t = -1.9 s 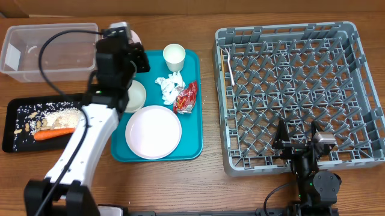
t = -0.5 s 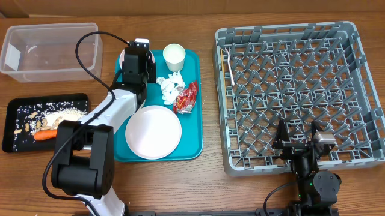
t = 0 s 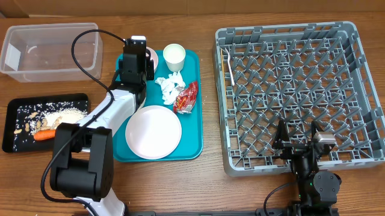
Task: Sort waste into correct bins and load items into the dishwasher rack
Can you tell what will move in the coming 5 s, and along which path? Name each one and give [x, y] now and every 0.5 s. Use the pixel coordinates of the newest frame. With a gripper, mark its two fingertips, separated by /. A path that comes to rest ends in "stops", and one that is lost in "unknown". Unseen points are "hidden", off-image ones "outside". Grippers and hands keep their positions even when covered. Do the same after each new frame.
robot's left gripper: [134, 58]/[142, 58] [131, 73]/[137, 73] [133, 97]/[133, 97] [140, 97]/[140, 97] [131, 86]/[133, 85] [133, 69]/[135, 68] [135, 55]/[137, 55] [134, 68]/[136, 68] [125, 68]/[127, 68] [113, 52]/[121, 51] [87, 62]/[121, 52]

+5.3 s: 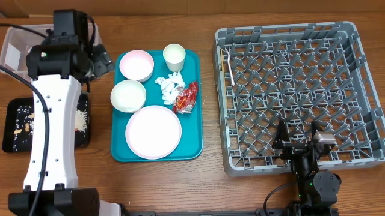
robot's left gripper: [72, 79]/[104, 63] [50, 93]/[72, 66] [52, 93]/[74, 66] [55, 93]/[76, 66] [56, 93]/[77, 65] [57, 93]/[77, 65] [57, 93]/[77, 65] [58, 92]/[79, 65] [62, 93]/[82, 66] [50, 97]/[72, 70] [50, 97]/[72, 70]
robot's right gripper: [280, 121]/[312, 122] [280, 121]/[312, 122] [270, 124]/[295, 116] [274, 134]/[286, 117] [290, 128]/[314, 109] [263, 58]/[292, 57] [236, 56]/[269, 54] [213, 69]/[240, 66] [166, 104]/[195, 95] [171, 124]/[188, 122] [173, 131]/[186, 129]

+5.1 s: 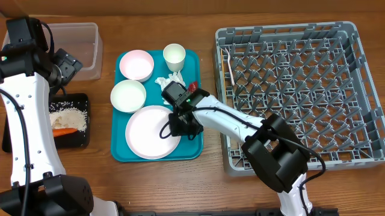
pink plate: [153, 132] [156, 130] [254, 55] [288, 45] [293, 46] [288, 53] [287, 58] [286, 64] stops
robot's right gripper: [174, 133]/[185, 132] [185, 128]/[185, 128] [282, 72]/[282, 72] [348, 56]/[349, 56] [313, 60]/[313, 60] [275, 64]/[300, 68] [212, 43]/[242, 49] [139, 82]/[166, 78] [134, 99]/[154, 97] [140, 98]/[155, 98] [140, 99]/[153, 99]

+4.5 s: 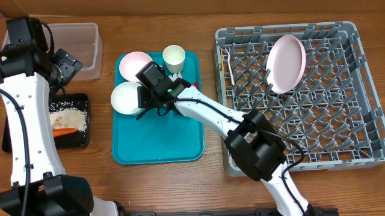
white bowl: [129, 98] [129, 98] [128, 106] [145, 98] [189, 56] [298, 45] hidden hidden hidden hidden [373, 104]
robot's right gripper: [140, 98]/[155, 98] [140, 99]/[153, 99] [142, 107]/[146, 107] [155, 101]/[155, 101] [199, 62]/[199, 62] [337, 60]/[337, 60] outside outside outside outside [373, 100]/[375, 102]

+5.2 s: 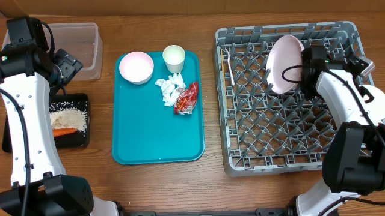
white bowl: [373, 104] [365, 106] [365, 106] [365, 107] [365, 110] [364, 113] [365, 114] [366, 119] [358, 109] [336, 79] [322, 69]
robot's right gripper: [361, 93]/[373, 101] [357, 74]/[376, 89] [351, 89]/[362, 100] [346, 91]/[357, 102] [350, 99]/[351, 99] [345, 99]/[354, 108] [347, 102]/[355, 109] [349, 105]/[355, 110] [350, 101]/[350, 101] [332, 58]/[332, 58] [315, 59]/[315, 59]

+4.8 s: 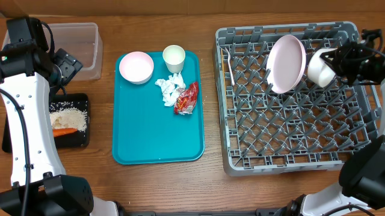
white bowl: [323, 67] [319, 73] [316, 79] [318, 82] [355, 104] [353, 91] [352, 88] [351, 88] [350, 89] stops
pink plate: [286, 64] [286, 64] [286, 64] [286, 64] [296, 67] stops
robot's right gripper: [319, 56]/[319, 56] [320, 61]/[320, 61] [318, 67]/[318, 67] [323, 72]/[323, 72] [359, 87]/[359, 88] [357, 81]/[357, 81] [363, 86]/[373, 103] [365, 96]/[374, 111] [336, 72]/[347, 83] [325, 79]/[340, 87] [330, 87]/[333, 89]

